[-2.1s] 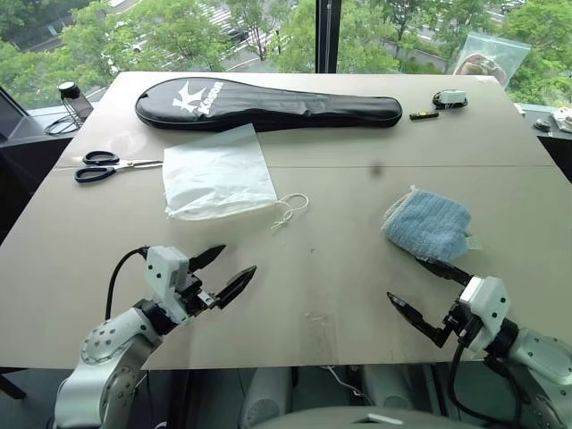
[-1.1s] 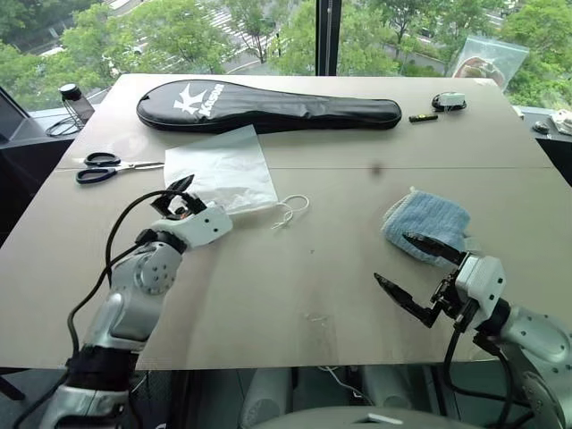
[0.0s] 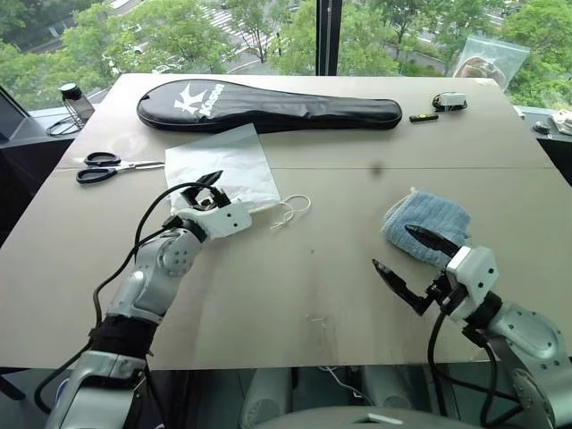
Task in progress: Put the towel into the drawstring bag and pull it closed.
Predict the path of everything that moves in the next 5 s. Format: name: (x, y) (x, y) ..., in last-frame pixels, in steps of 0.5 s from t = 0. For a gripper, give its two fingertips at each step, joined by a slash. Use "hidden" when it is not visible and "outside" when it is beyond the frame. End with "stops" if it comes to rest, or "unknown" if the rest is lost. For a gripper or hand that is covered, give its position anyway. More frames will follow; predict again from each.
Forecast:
white drawstring bag: (220, 175) (236, 180) (256, 186) (275, 191) (272, 188) (271, 186) (271, 183) (264, 184) (267, 181) (280, 185) (294, 191)
blue folded towel: (427, 226) (424, 226) (419, 226) (415, 226) (393, 237) (368, 248) (344, 258) (341, 259) (343, 256) (326, 243) (323, 233)
left gripper: (223, 170)/(238, 205) (255, 177)/(261, 196) (285, 183)/(289, 195) (315, 189)/(316, 193) (307, 191)/(309, 195) (302, 193)/(304, 197) (296, 196)/(299, 199) (277, 200)/(284, 211) (273, 194)/(278, 201) (304, 200)/(307, 204) (316, 206)/(318, 210)
right gripper: (405, 226)/(372, 259) (409, 227)/(384, 249) (411, 231)/(397, 244) (413, 235)/(409, 240) (398, 239)/(390, 252) (380, 239)/(368, 263) (363, 239)/(345, 274) (357, 243)/(336, 275) (347, 265)/(341, 270) (333, 251)/(328, 254) (321, 234)/(317, 238)

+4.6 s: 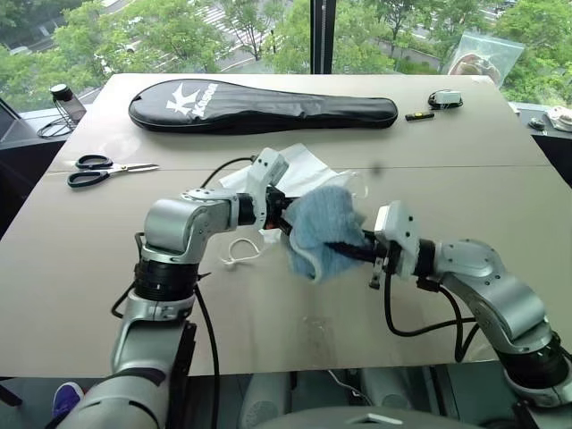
white drawstring bag: (285, 187) (297, 193) (308, 198) (316, 171) (314, 160) (307, 160) (297, 160) (294, 173) (299, 182) (305, 191) (303, 190)
blue folded towel: (324, 232) (322, 234) (320, 235) (324, 188) (323, 175) (321, 177) (317, 180) (316, 183) (311, 192) (307, 201) (304, 200)
left gripper: (308, 201)/(310, 205) (317, 207)/(320, 211) (326, 214)/(329, 217) (325, 217)/(327, 221) (345, 204)/(347, 208) (346, 207)/(348, 211) (342, 213)/(344, 217) (339, 216)/(341, 220) (323, 208)/(325, 211) (307, 200)/(310, 203) (300, 190)/(305, 197)
right gripper: (327, 241)/(323, 244) (320, 232)/(316, 236) (313, 223)/(309, 228) (327, 189)/(324, 194) (327, 181)/(322, 188) (327, 181)/(319, 191) (326, 182)/(316, 195) (327, 182)/(313, 198) (352, 189)/(336, 204) (377, 195)/(359, 210) (375, 198)/(361, 210)

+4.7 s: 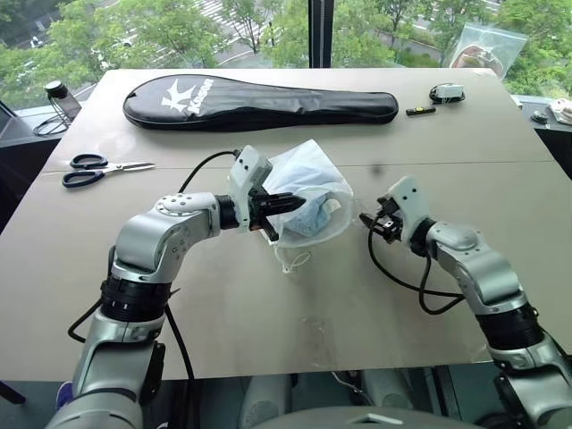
white drawstring bag: (306, 193) (300, 189) (295, 184) (294, 182) (298, 181) (289, 149) (289, 143) (311, 143) (317, 142) (318, 140) (303, 206)
blue folded towel: (307, 203) (302, 197) (298, 192) (297, 189) (301, 188) (289, 150) (287, 157) (310, 159) (316, 158) (317, 157) (304, 211)
left gripper: (304, 198)/(307, 201) (297, 185)/(304, 194) (290, 172)/(301, 187) (265, 183)/(284, 202) (245, 216)/(272, 236) (209, 151)/(217, 158) (173, 92)/(176, 96) (140, 84)/(144, 88) (193, 137)/(197, 141) (267, 203)/(271, 206) (260, 218)/(265, 224)
right gripper: (376, 199)/(359, 214) (374, 197)/(363, 207) (372, 195)/(366, 200) (371, 195)/(367, 198) (374, 196)/(370, 198) (408, 127)/(404, 130) (473, 73)/(469, 76) (547, 64)/(542, 68) (485, 135)/(481, 138) (390, 223)/(386, 225) (393, 238)/(389, 242)

